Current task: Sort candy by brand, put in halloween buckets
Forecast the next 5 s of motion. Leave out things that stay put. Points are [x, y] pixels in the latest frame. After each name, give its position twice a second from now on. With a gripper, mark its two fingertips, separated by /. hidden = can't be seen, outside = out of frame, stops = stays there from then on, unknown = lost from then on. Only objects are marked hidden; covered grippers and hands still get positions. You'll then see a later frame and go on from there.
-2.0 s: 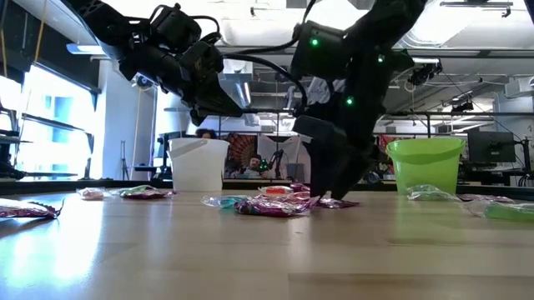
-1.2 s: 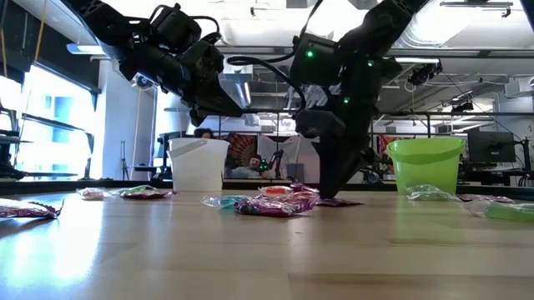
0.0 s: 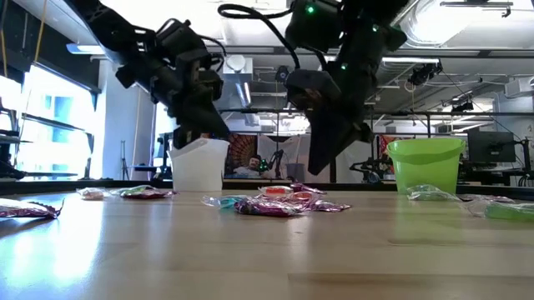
purple candy packet: [323, 206] [323, 206] [313, 205] [294, 202] [286, 201] [282, 200] [274, 199] [260, 197] [253, 187] [258, 179] [262, 135]
robot's left gripper: [228, 137]/[228, 136] [230, 171]/[233, 164] [252, 175]/[257, 163] [249, 184]/[255, 173] [249, 186]/[255, 175] [249, 199]/[256, 188] [239, 194]/[246, 186] [241, 200]/[248, 192] [252, 190]/[257, 179] [251, 185]/[252, 184] [262, 127]/[262, 127]
robot's right gripper: [312, 173]/[313, 173] [336, 185]/[336, 185] [327, 207]/[327, 207] [295, 197]/[295, 197] [308, 189]/[308, 189] [294, 207]/[294, 207] [288, 213]/[288, 213] [284, 211]/[284, 211] [275, 206]/[275, 206] [281, 193]/[282, 194] [288, 125]/[298, 131]

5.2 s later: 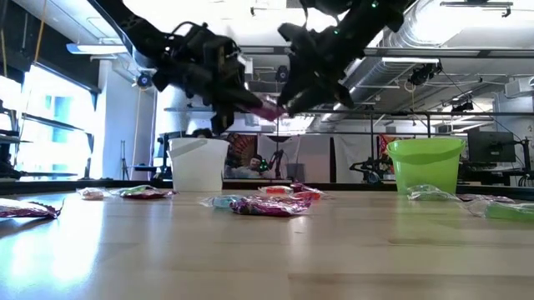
purple candy packet: [263, 108] [259, 81] [255, 54] [250, 27] [256, 7] [263, 3] [267, 2] [359, 51] [419, 93] [425, 120] [424, 131]
robot's left gripper: [261, 107]/[261, 106] [254, 83]/[254, 83] [251, 58]/[251, 58] [252, 27]/[251, 27] [261, 1]/[261, 0] [264, 5]/[262, 2] [266, 18]/[260, 5] [265, 48]/[262, 35] [267, 62]/[266, 51] [266, 73]/[267, 64] [268, 75]/[269, 66]
robot's right gripper: [278, 105]/[287, 113] [251, 77]/[258, 87] [260, 31]/[268, 46] [273, 6]/[282, 26] outside/[271, 11] outside outside [356, 41]/[356, 41] [415, 85]/[415, 85] [416, 116]/[416, 116] [412, 137]/[413, 137]

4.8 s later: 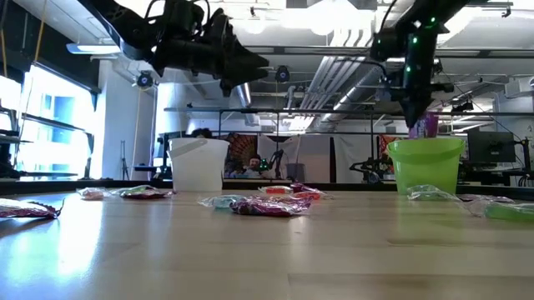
robot's left gripper: [268, 74]/[269, 65] [265, 86]/[266, 78] [266, 82]/[266, 81] [264, 90]/[264, 90] stops
robot's right gripper: [411, 128]/[411, 128] [410, 129]/[420, 127] [423, 93]/[424, 93] outside outside outside outside outside outside outside outside

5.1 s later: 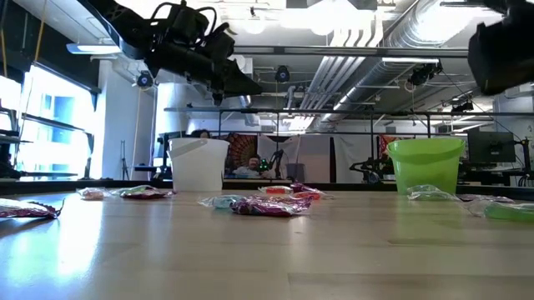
pink candy packet: hidden [531, 212] [532, 204] [442, 112] [373, 46] [388, 83] [417, 135] hidden hidden hidden hidden
robot's left gripper: [263, 91]/[263, 91] [260, 99]/[260, 98] [260, 98]/[260, 98] [260, 97]/[260, 97] [263, 90]/[263, 90] [264, 88]/[264, 88] [264, 88]/[264, 88] [263, 90]/[263, 90] [261, 93]/[261, 92] [255, 90]/[255, 90] [241, 83]/[241, 83]
robot's right gripper: outside outside outside outside [361, 44]/[361, 44] [393, 82]/[393, 82] [416, 133]/[416, 133] [414, 143]/[423, 142] [394, 114]/[402, 113] [360, 105]/[360, 105] [344, 128]/[344, 128]

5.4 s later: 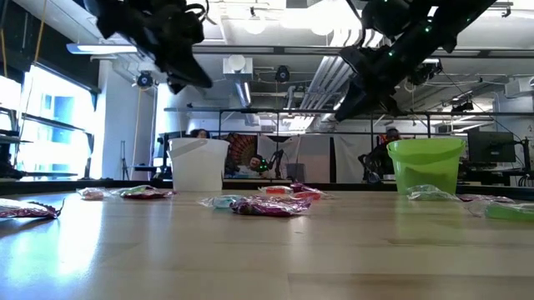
pink Skittles packet: [20, 208] [20, 208] [20, 208] [20, 208] [20, 208] [20, 208] [20, 209] [20, 209] [20, 210] [11, 214] [4, 217]
robot's left gripper: [209, 87]/[209, 87] [126, 98]/[126, 98] [61, 82]/[61, 82] outside [11, 110]/outside [11, 161]/outside outside [20, 191]/outside [3, 215]/outside outside outside
robot's right gripper: [336, 119]/[336, 119] [336, 119]/[336, 119] [336, 119]/[336, 119] [336, 117]/[337, 118] [337, 115]/[337, 115] [337, 115]/[337, 115] [337, 115]/[337, 115] [337, 115]/[337, 115] [337, 115]/[337, 115] [336, 113]/[336, 113] [332, 106]/[332, 106]

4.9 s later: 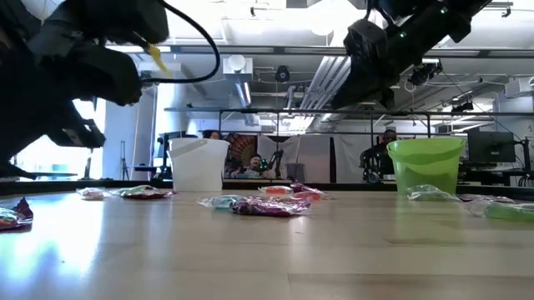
pink Skittles packet: [4, 217] [4, 217] [4, 217] [2, 213] [2, 215] [34, 216] [36, 217] [37, 218] [42, 218] [89, 200] [149, 176]
robot's left gripper: outside outside outside outside outside [52, 179]/[52, 179] [104, 145]/[95, 139] [101, 193]/[78, 186] [86, 215]/[80, 214] [125, 175]/[125, 175] [170, 129]/[170, 129]
robot's right gripper: [332, 106]/[332, 107] [333, 105]/[333, 105] [333, 105]/[333, 106] [333, 106]/[333, 106] [333, 106]/[333, 106] [332, 101]/[332, 101] [330, 63]/[335, 77] [332, 61]/[337, 77] [334, 66]/[340, 81] [336, 62]/[342, 79] [300, 49]/[307, 83]

